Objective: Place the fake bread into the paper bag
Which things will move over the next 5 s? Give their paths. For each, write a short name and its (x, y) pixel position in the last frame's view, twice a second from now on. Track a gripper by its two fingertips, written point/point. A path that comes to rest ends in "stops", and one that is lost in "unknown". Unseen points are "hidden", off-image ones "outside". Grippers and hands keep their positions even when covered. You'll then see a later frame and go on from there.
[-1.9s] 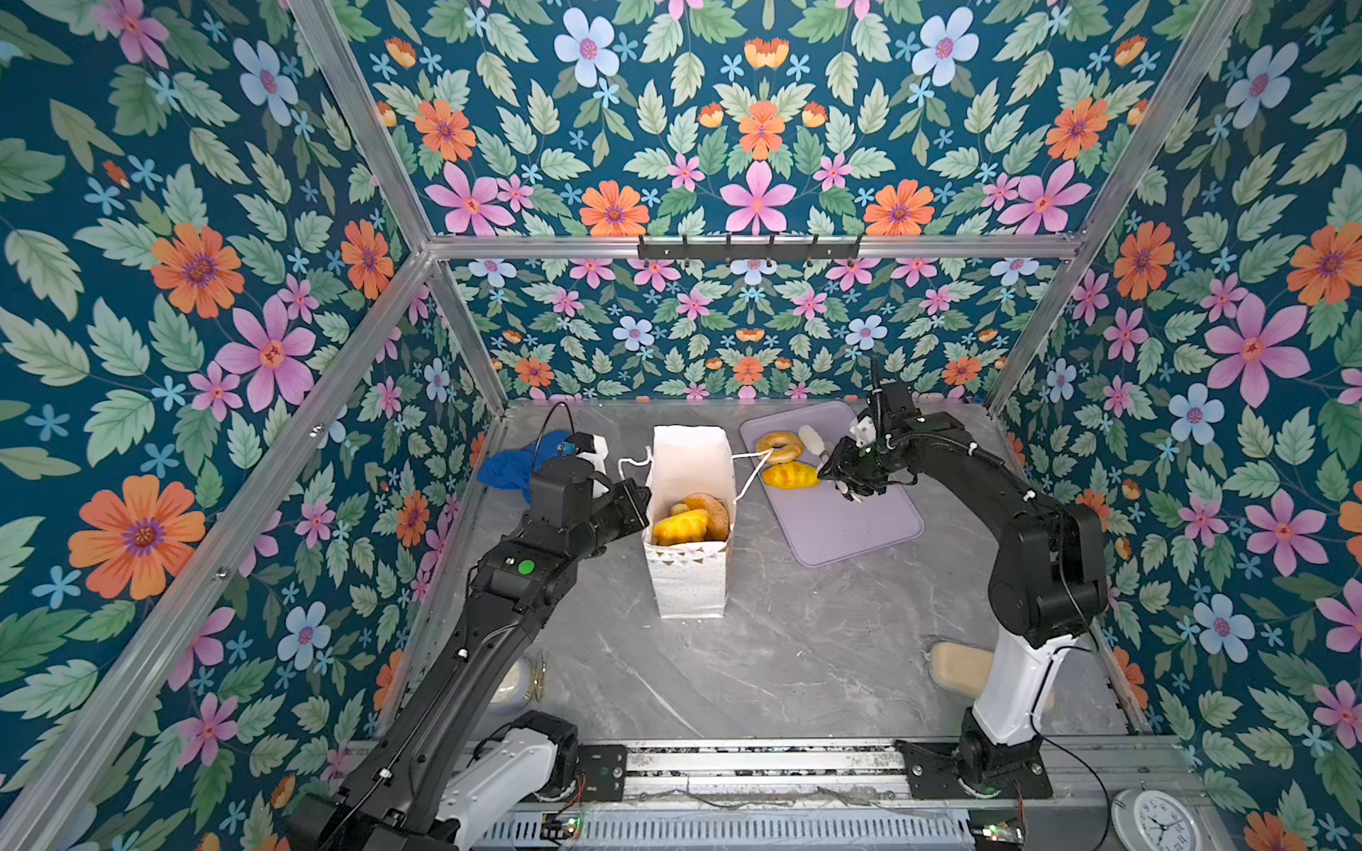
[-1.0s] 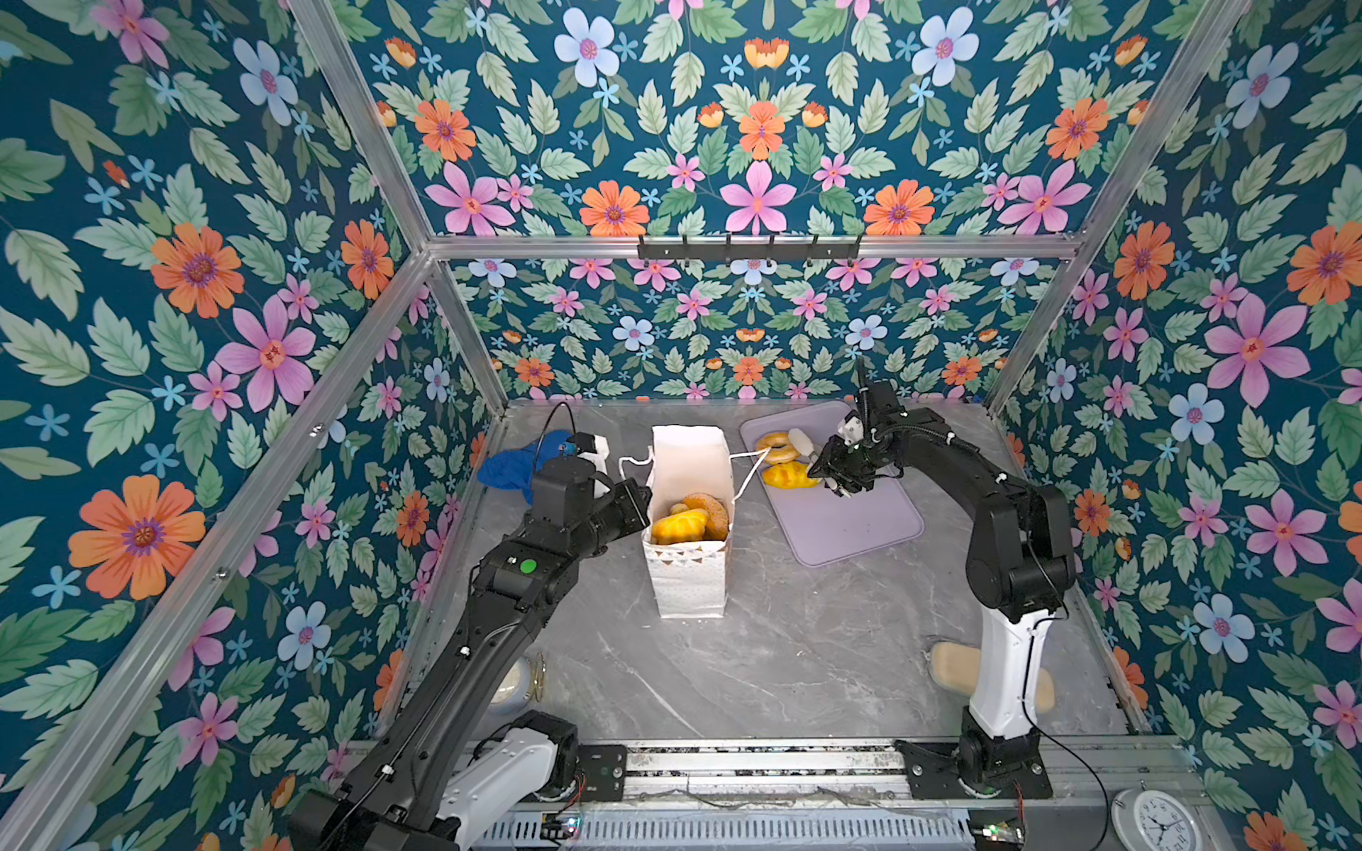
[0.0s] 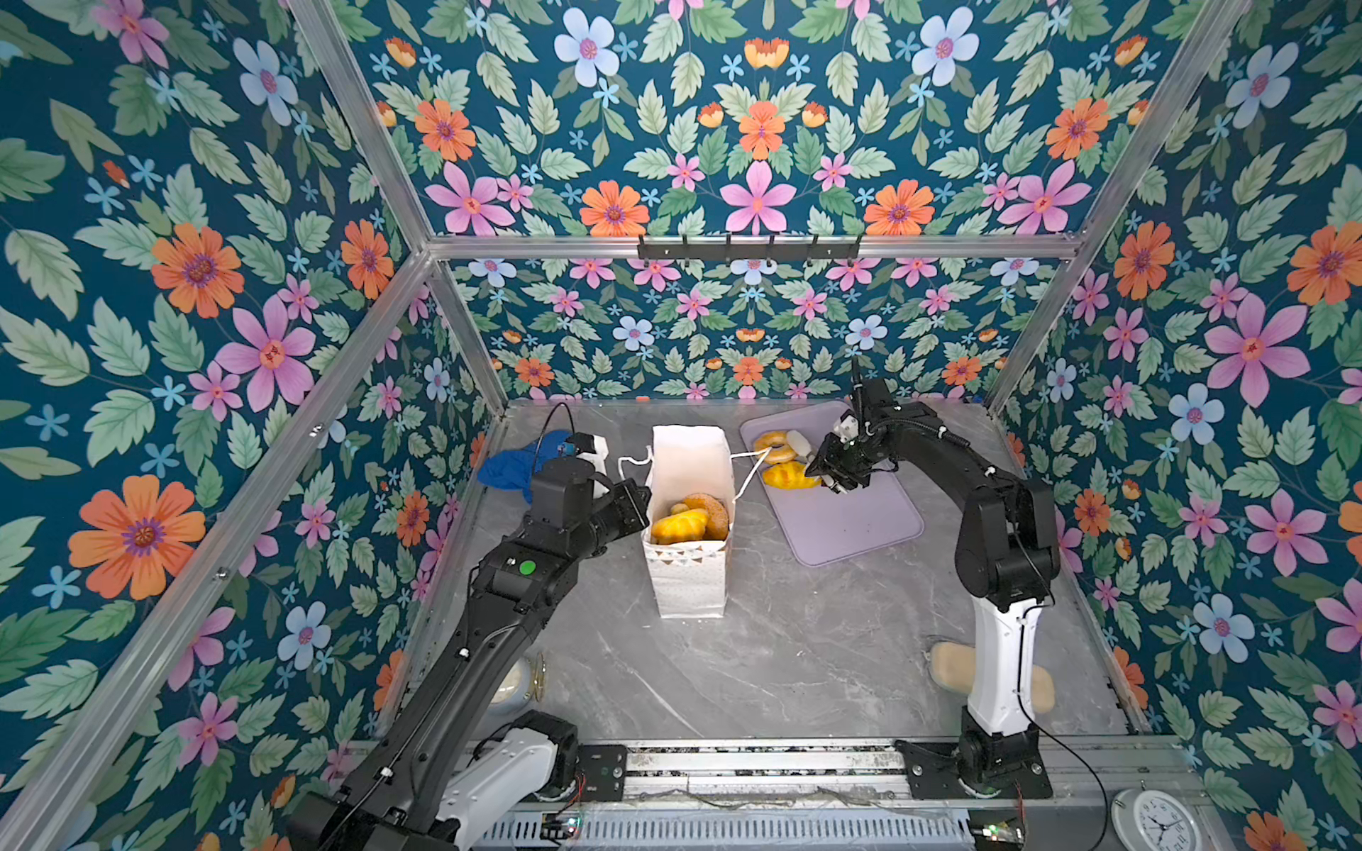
ring-shaped fake bread: (775, 447) (774, 447) (774, 445) (784, 438) (807, 426) (831, 411) (847, 394) (853, 374) (815, 377) (763, 393) (714, 410)
cream-tipped tongs: (813, 462) (811, 462) (813, 461) (826, 458) (853, 454) (882, 452) (902, 447) (913, 440) (882, 440) (835, 447) (790, 454)
robot's right gripper: (808, 474)/(822, 482) (804, 470)/(817, 477) (807, 473)/(815, 478) (816, 467)/(825, 472) (839, 464)/(847, 469) (871, 464)/(880, 469) (888, 462)/(897, 467) (899, 447)/(908, 453) (859, 445)/(867, 449) (811, 457)/(822, 457) (787, 471)/(800, 468)

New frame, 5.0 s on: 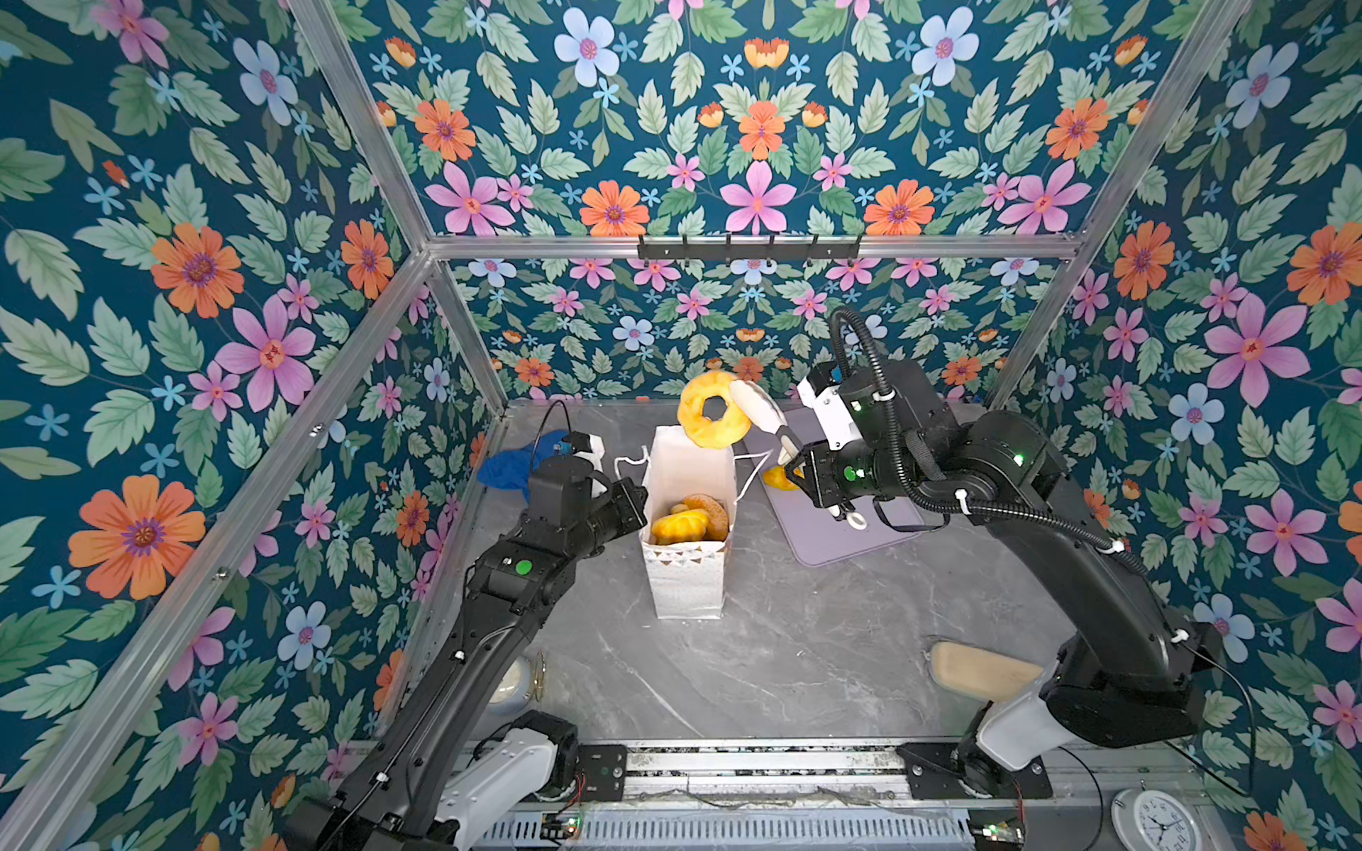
ring-shaped fake bread: (715, 408) (703, 434) (692, 457) (712, 500) stops
cream-tipped tongs: (792, 453) (763, 469) (738, 481) (744, 479) (766, 470) (816, 460) (856, 464) (867, 493) (844, 506) (826, 507) (814, 503)
robot's right gripper: (788, 471)/(801, 468) (765, 487)/(778, 480) (759, 500)/(772, 492) (751, 506)/(773, 492) (754, 491)/(776, 479) (803, 471)/(827, 464) (839, 475)/(861, 473) (853, 507)/(869, 514) (831, 517)/(844, 528) (814, 521)/(826, 533) (804, 512)/(818, 528)

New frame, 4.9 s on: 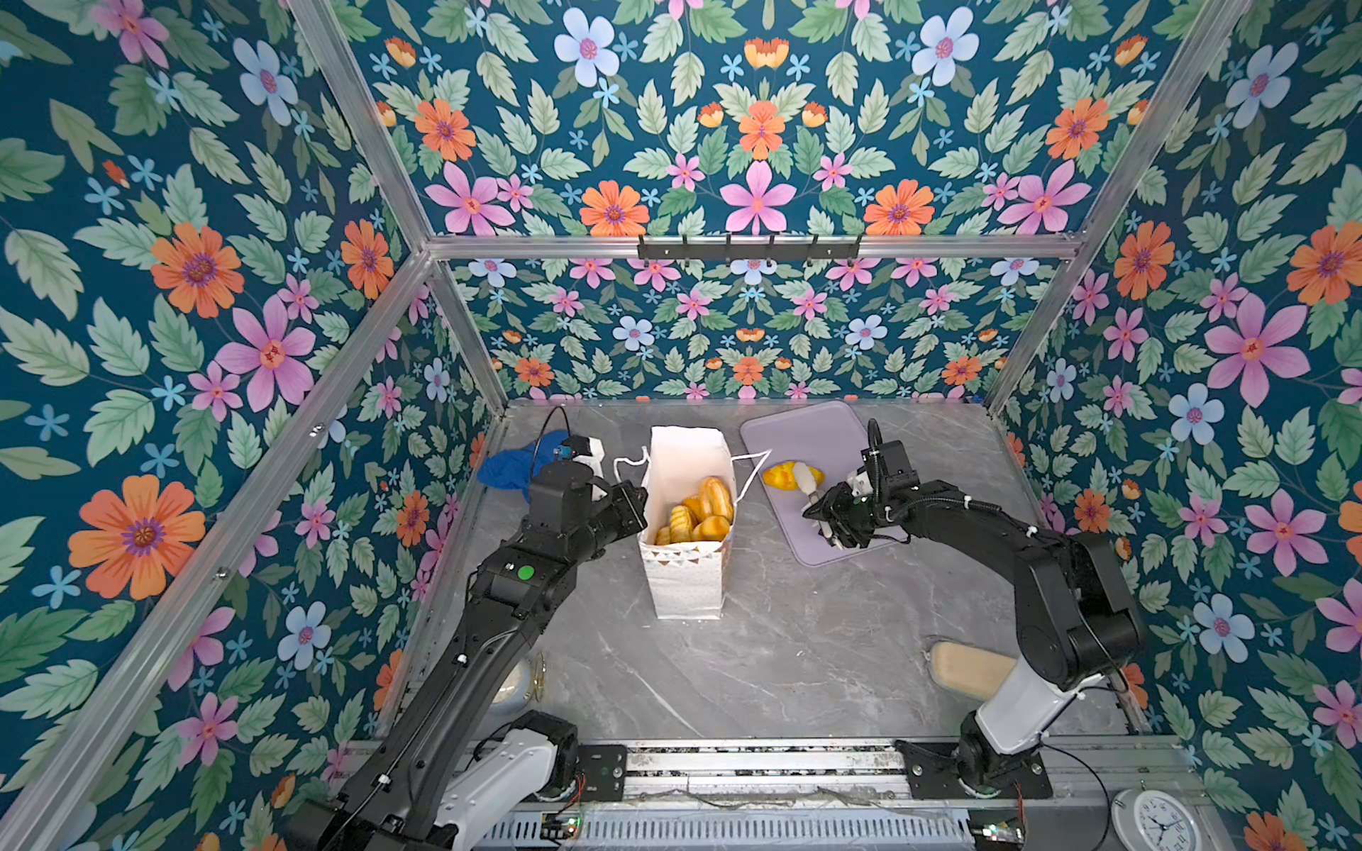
yellow fake croissant: (794, 477) (792, 472) (804, 466) (821, 438) (847, 406) (834, 379) (734, 400) (710, 447) (687, 488) (664, 493) (664, 491)
cream-tipped tongs: (813, 504) (818, 497) (832, 491) (853, 472) (881, 453) (883, 436) (800, 451) (775, 482) (760, 498) (770, 486) (840, 458)
robot's left gripper: (643, 493)/(645, 492) (644, 493)/(645, 492) (644, 493)/(645, 492) (643, 493)/(644, 493) (642, 494)/(643, 493) (642, 493)/(644, 493) (642, 493)/(644, 493) (642, 493)/(644, 493) (640, 493)/(645, 491) (633, 489)/(649, 483) (577, 462)/(633, 450)
robot's right gripper: (806, 514)/(820, 530) (807, 500)/(814, 510) (822, 499)/(827, 506) (840, 481)/(846, 488) (867, 461)/(874, 468) (864, 447)/(872, 453) (789, 469)/(799, 470) (758, 512)/(770, 508) (756, 517)/(772, 511) (754, 506)/(771, 500) (834, 466)/(852, 464)

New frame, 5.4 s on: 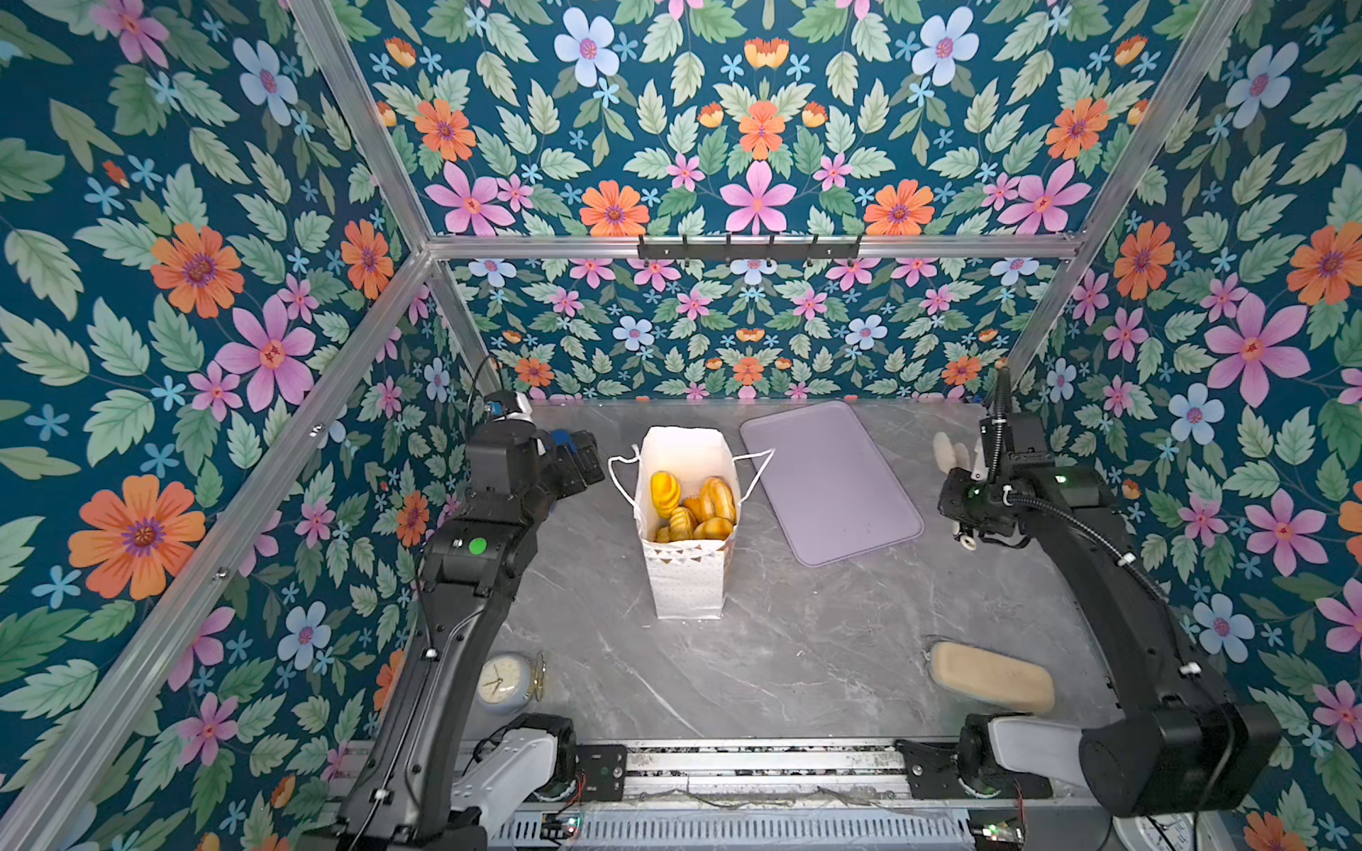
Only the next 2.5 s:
cream-tipped tongs: (960, 491) (976, 519) (971, 540) stops
robot's left gripper: (530, 459)/(588, 438) (523, 489)/(569, 461) (507, 488)/(555, 460) (499, 503)/(553, 482) (507, 550)/(557, 530) (520, 525)/(573, 511)
robot's right gripper: (942, 503)/(959, 510) (955, 534)/(972, 543) (946, 557)/(986, 578) (968, 519)/(1023, 547) (940, 538)/(993, 554) (911, 521)/(960, 530)

